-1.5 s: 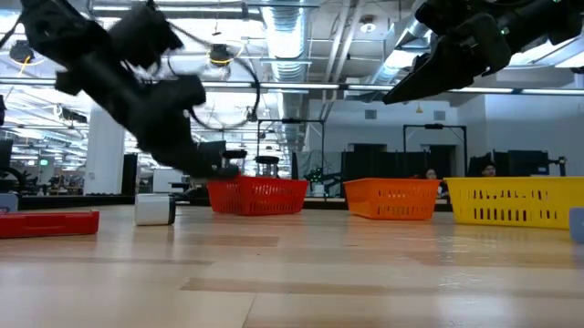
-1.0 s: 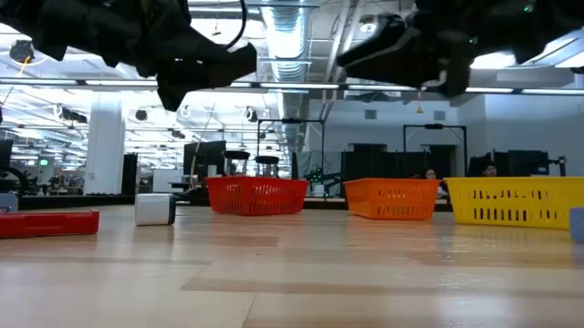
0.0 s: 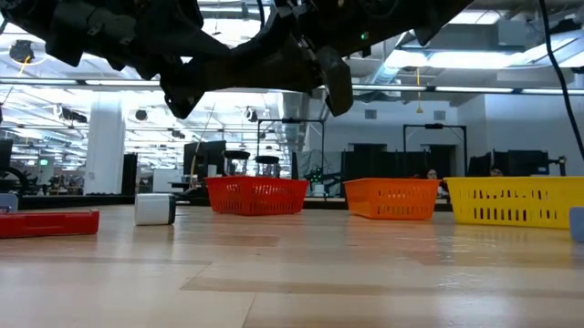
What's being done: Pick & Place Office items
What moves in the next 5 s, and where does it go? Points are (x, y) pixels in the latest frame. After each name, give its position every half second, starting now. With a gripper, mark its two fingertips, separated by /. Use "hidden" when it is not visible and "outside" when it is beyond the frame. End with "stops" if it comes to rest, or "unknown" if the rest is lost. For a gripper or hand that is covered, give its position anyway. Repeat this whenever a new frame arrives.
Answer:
black rectangular box: (233, 70) (243, 87) (254, 104) (309, 108) (425, 93) (490, 125) (510, 168) (520, 199) (520, 211) stops
robot's left gripper: (235, 81)/(229, 57) (235, 80)/(228, 55) (238, 85)/(231, 52) (242, 90)/(237, 58) (242, 89)/(237, 57) (242, 89)/(237, 56) (244, 85)/(239, 51) stops
robot's right gripper: (234, 81)/(229, 67) (230, 74)/(228, 68) (232, 79)/(230, 73) (303, 119)/(300, 115) (433, 97)/(429, 96) (512, 133)/(506, 133) (512, 150)/(509, 149) (526, 173)/(520, 171) (534, 171)/(518, 166) (450, 110)/(436, 114) (343, 123)/(334, 115)

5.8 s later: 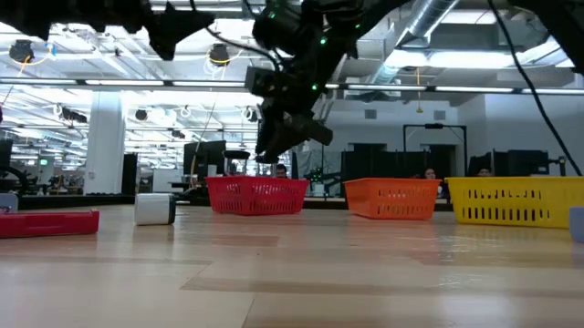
red plastic basket: (257, 195) (257, 195) (257, 195) (257, 195) (257, 195) (263, 195) (268, 195) (282, 196) stops
clear jar with black lid: (236, 171) (236, 171) (236, 171) (236, 171) (236, 171) (241, 170) (252, 171) (266, 170) stops
clear jar with black lid: (266, 175) (266, 175) (266, 175) (266, 175) (266, 175) (272, 174) (278, 174) (293, 174) stops
robot's left gripper: (214, 18)/outside (210, 29)/(196, 0) (210, 27)/outside stops
robot's right gripper: (264, 161)/(258, 154) (266, 171)/(259, 166) (265, 172)/(258, 167) (280, 179)/(271, 175) (278, 183)/(271, 179) (274, 195)/(268, 192) (278, 197)/(278, 197) (295, 199)/(295, 199) (296, 195)/(292, 194) (302, 190)/(296, 190) (291, 164)/(286, 164)

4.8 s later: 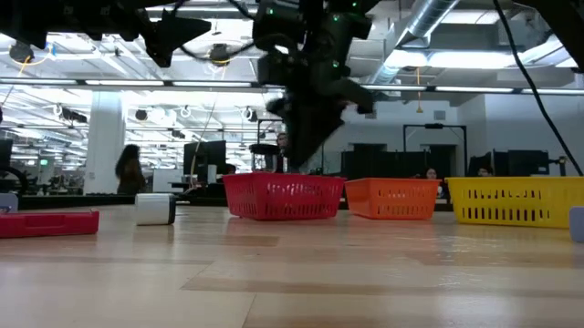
red plastic basket: (284, 196) (284, 196) (284, 196) (285, 196) (285, 196) (287, 196) (290, 196) (291, 196) (290, 196) (298, 197) (302, 197)
clear jar with black lid: (265, 169) (265, 169) (265, 169) (266, 169) (267, 169) (269, 169) (270, 168) (271, 168) (271, 168) (281, 168) (282, 168)
clear jar with black lid: (296, 173) hidden hidden hidden hidden hidden hidden hidden hidden (307, 171) (307, 170)
robot's right gripper: (299, 168)/(293, 167) (290, 167)/(286, 166) (296, 177)/(284, 174) (305, 184)/(294, 181) (311, 185)/(297, 183) (315, 190)/(292, 186) (313, 186)/(294, 181) (315, 189)/(290, 182) (315, 188)/(304, 186) (334, 189)/(313, 186) (352, 182)/(329, 180)

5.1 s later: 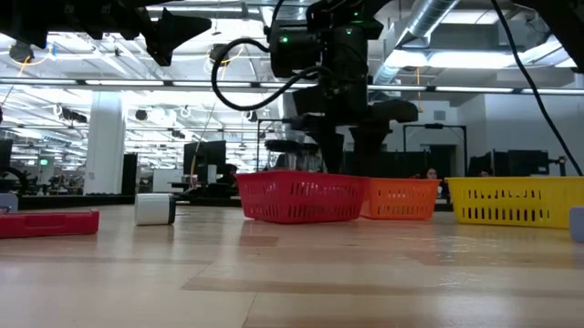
red plastic basket: (302, 197) (302, 196) (302, 196) (303, 196) (308, 196) (314, 197) (318, 197) (321, 197) (319, 197) stops
clear jar with black lid: (282, 168) (277, 167) (272, 166) (268, 166) (272, 166) (276, 166) (289, 168) stops
clear jar with black lid: (308, 170) (305, 170) (302, 170) (301, 169) (305, 169) (309, 169) (320, 171) (328, 171) stops
clear jar with black lid: hidden hidden hidden hidden hidden hidden (358, 178) (367, 167) (374, 156) (362, 152) (337, 167)
robot's right gripper: (356, 182)/(334, 181) (351, 183)/(330, 181) (355, 192)/(331, 192) (350, 192)/(330, 193) (361, 207)/(338, 208) (366, 204)/(343, 205) (377, 175)/(354, 178) (389, 162)/(367, 165) (392, 150)/(370, 151) (380, 143)/(355, 141) (370, 145)/(347, 142)

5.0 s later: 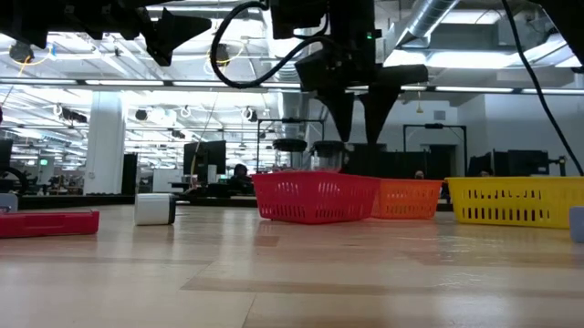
robot's left gripper: (211, 22)/outside (211, 22)/outside (210, 21)/outside (210, 17)/outside (236, 27)/outside (242, 64)/(237, 35) (238, 68)/(233, 39) (239, 67)/(233, 38) (239, 66)/(234, 36) (241, 68)/(239, 40) (240, 72)/(243, 46)
robot's right gripper: (370, 145)/(347, 142) (387, 141)/(370, 138) (383, 77)/(373, 84) (409, 60)/(397, 71) (444, 37)/(428, 48) (445, 50)/(431, 62) (417, 63)/(405, 72) (487, 46)/(470, 58) (530, 26)/(505, 43) (582, 25)/(522, 51) outside/(549, 150)

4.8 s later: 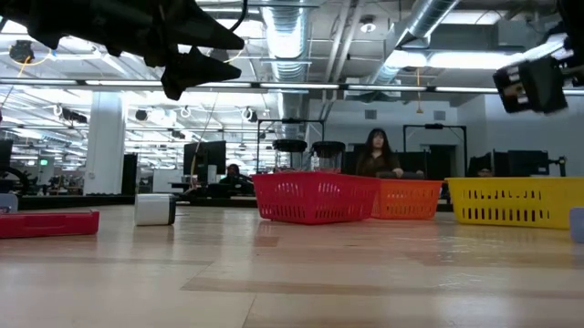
small lavender-gray box: (579, 224) (578, 224) (577, 224) (563, 219) (496, 194) (428, 169) hidden hidden hidden hidden hidden
robot's left gripper: (240, 72)/(243, 46) (240, 72)/(243, 46) (240, 72)/(243, 46) (240, 72)/(243, 46) (240, 72)/(243, 46) (240, 72)/(243, 46) (240, 72)/(242, 47) (240, 72)/(241, 46) (240, 72)/(241, 46) (240, 66)/(237, 36) (252, 24)/outside
robot's right gripper: outside/(547, 108) outside/(565, 197) outside/(572, 251) outside/(578, 244) (545, 126)/(488, 129) (416, 137)/(400, 130) (402, 193)/(388, 186) (393, 172)/(383, 168) (412, 127)/(405, 132) (420, 95)/(412, 105) (451, 61)/(427, 82)

